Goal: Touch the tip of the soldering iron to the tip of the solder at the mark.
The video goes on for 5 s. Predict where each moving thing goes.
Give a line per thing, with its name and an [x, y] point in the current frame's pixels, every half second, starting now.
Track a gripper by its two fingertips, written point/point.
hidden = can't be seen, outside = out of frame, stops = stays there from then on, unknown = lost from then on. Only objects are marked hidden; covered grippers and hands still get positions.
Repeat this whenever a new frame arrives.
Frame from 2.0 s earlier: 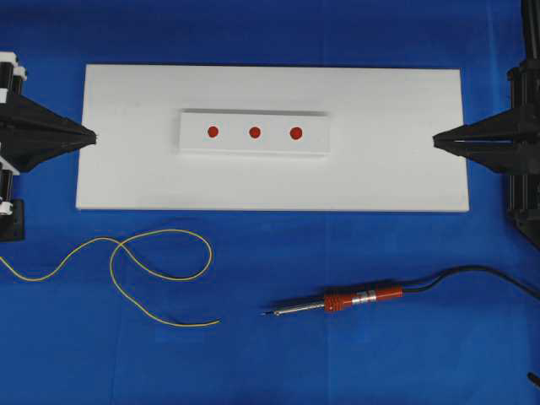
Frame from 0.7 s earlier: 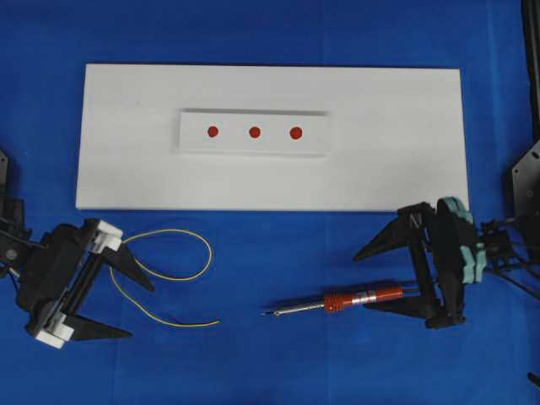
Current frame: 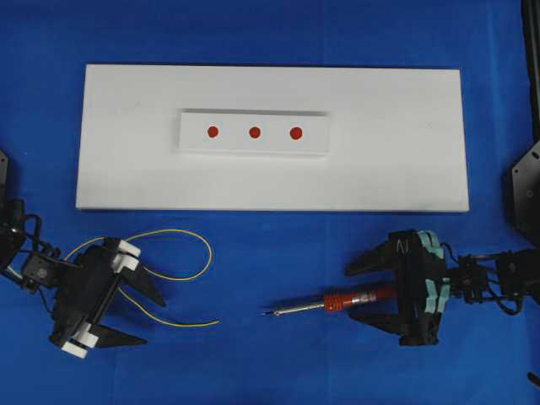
red-handled soldering iron: [339, 301] [338, 299] [338, 291] [344, 298] [347, 289] [340, 244] [330, 170] [328, 132] [324, 132] stops
yellow solder wire: [123, 271] [122, 272] [123, 272] [123, 268] [121, 262] [122, 243] [119, 220] [119, 193] [117, 192] stops
robot's left gripper: [162, 305]/[140, 346] [164, 318]/[156, 334] [167, 317]/[164, 322] [161, 311]/[158, 316] [143, 303]/[140, 309] [158, 268]/[156, 274] [181, 190]/[182, 196] [190, 153]/[190, 158] [179, 154]/[180, 160] [173, 153]/[173, 158] [175, 149]/[176, 155]
robot's right gripper: [355, 318]/[354, 272] [353, 308]/[353, 282] [352, 297]/[352, 290] [357, 302]/[357, 295] [365, 299]/[363, 291] [357, 261]/[357, 254] [342, 176]/[344, 170] [340, 142]/[342, 136] [335, 142]/[336, 135] stops

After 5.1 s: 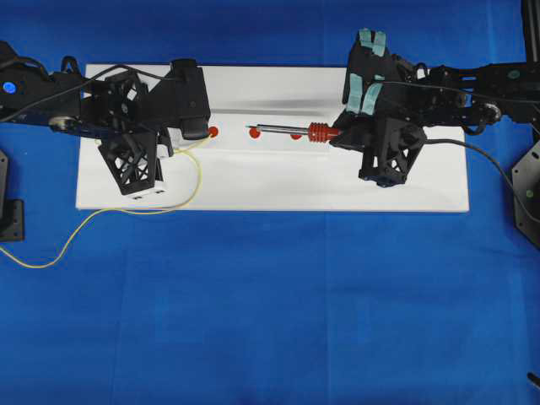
red-handled soldering iron: [321, 132] [314, 134] [290, 136] [284, 135] [283, 134] [283, 134] [283, 134] [283, 134] [284, 134] [297, 131] [310, 127]
yellow solder wire: [115, 191] [115, 191] [115, 191] [115, 191] [115, 191] [115, 191] [115, 191] [115, 191] [114, 191] [109, 190] [103, 190]
robot's left gripper: [174, 150]/[175, 156] [174, 151]/[175, 156] [175, 151]/[175, 156] [175, 151]/[175, 156] [175, 151]/[175, 156] [174, 151]/[175, 156] [174, 151]/[175, 156] [174, 151]/[175, 156] [170, 150]/[170, 155] [145, 143]/[146, 149] [142, 145]/[143, 150]
robot's right gripper: [334, 142]/[336, 135] [324, 143]/[326, 137] [296, 143]/[298, 137] [295, 142]/[297, 136] [293, 142]/[295, 135] [293, 142]/[295, 135] [294, 142]/[295, 136] [294, 142]/[295, 136] [294, 142]/[295, 136] [294, 142]/[295, 136] [310, 137]/[312, 130]

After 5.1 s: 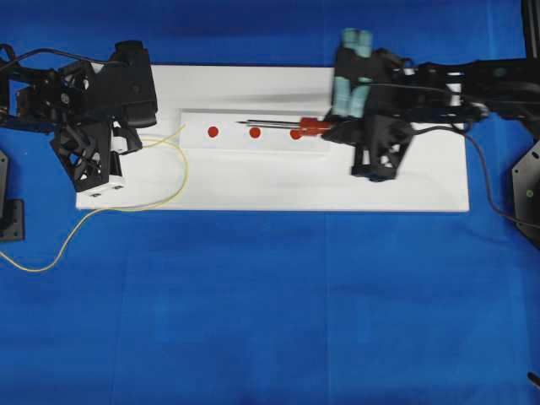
red-handled soldering iron: [313, 127] [330, 129] [337, 130] [338, 130] [338, 131] [332, 133] [327, 134] [325, 135] stops
yellow solder wire: [102, 190] [103, 190] [115, 188] [125, 189] stops
robot's left gripper: [142, 145]/[143, 150] [143, 144]/[144, 150] [189, 141]/[190, 146] [221, 147]/[222, 152] [219, 152]/[220, 157] stops
robot's right gripper: [324, 136]/[325, 129] [349, 139]/[350, 132] [349, 139]/[350, 132] [350, 140]/[352, 133] [351, 141]/[353, 134] [344, 146]/[346, 139] [340, 143]/[342, 136] [336, 145]/[338, 139] stops

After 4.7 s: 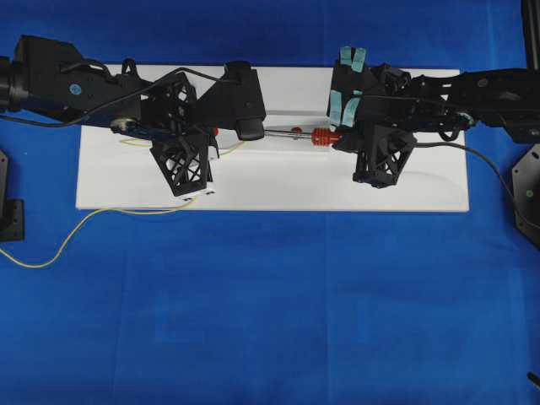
red-handled soldering iron: [324, 137] [324, 137] [324, 137] [324, 137] [324, 137] [330, 136] [360, 134] [379, 134] [382, 134] [380, 137] [370, 140]
yellow solder wire: [127, 191] [127, 190] [127, 190] [127, 189] [124, 186] [120, 186] [121, 186] [128, 187] [144, 191] stops
robot's left gripper: [219, 153]/[220, 158] [219, 151]/[220, 156] [219, 150]/[220, 155] [220, 149]/[221, 154] [199, 142]/[200, 148] [194, 142]/[195, 147] [193, 142]/[194, 147] [228, 143]/[229, 149] [263, 149]/[264, 154] [264, 153]/[265, 158] [260, 154]/[261, 159]
robot's right gripper: [337, 145]/[338, 139] [337, 145]/[338, 139] [337, 146]/[338, 139] [337, 146]/[338, 139] [337, 146]/[338, 139] [340, 141]/[342, 135] [387, 142]/[389, 136] [393, 142]/[394, 136] [395, 144]/[397, 137] [397, 146]/[398, 139] [379, 149]/[381, 143]

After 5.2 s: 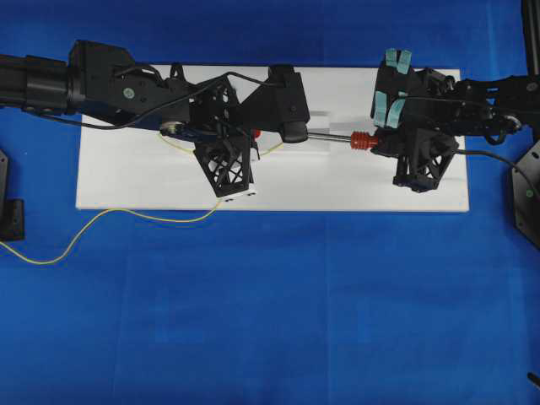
red-handled soldering iron: [364, 141] [364, 142] [364, 142] [364, 142] [364, 142] [364, 142] [364, 142] [365, 141] [375, 139] [399, 136] [399, 210]
yellow solder wire: [147, 192] [148, 191] [148, 191] [149, 190] [149, 190] [149, 190] [146, 188] [135, 186] [125, 185] [122, 186] [122, 227]
robot's left gripper: [258, 155]/[259, 160] [262, 151]/[263, 157] [262, 152]/[263, 157] [265, 150]/[266, 155] [264, 149]/[265, 155] [264, 150]/[265, 155] [263, 146]/[264, 151] [219, 135]/[221, 140] [199, 136]/[200, 142] [195, 136]/[196, 142] [184, 223]/[185, 229]
robot's right gripper: [376, 150]/[377, 144] [377, 151]/[378, 145] [377, 151]/[379, 145] [377, 151]/[379, 145] [377, 151]/[379, 145] [377, 151]/[379, 145] [377, 151]/[379, 145] [377, 152]/[379, 145] [387, 146]/[388, 140] [418, 145]/[419, 139] [412, 217]/[412, 209]

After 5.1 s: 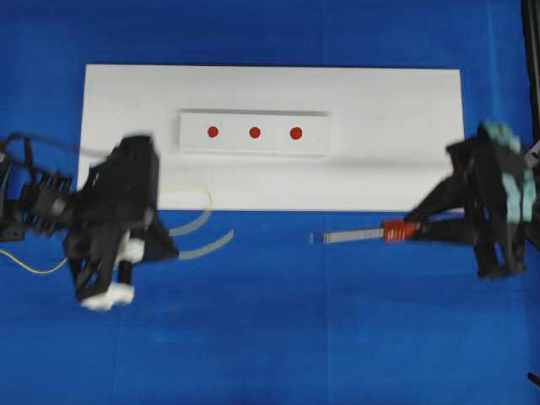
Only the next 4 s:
red-handled soldering iron: [397, 230] [367, 285] [352, 301] stops
yellow solder wire: [122, 238] [123, 257] stops
robot's left gripper: [178, 253]/[178, 259] [168, 305]/[167, 311] [172, 309]/[170, 320] [162, 288]/[151, 338] [143, 212]/[131, 268] [94, 133]/[86, 193] [67, 133]/[61, 188] stops
robot's right gripper: [411, 241]/[409, 233] [380, 296]/[379, 289] [363, 307]/[362, 299] [363, 326]/[355, 276] [387, 250]/[376, 190] [431, 179]/[429, 119] [435, 182]/[435, 133] stops

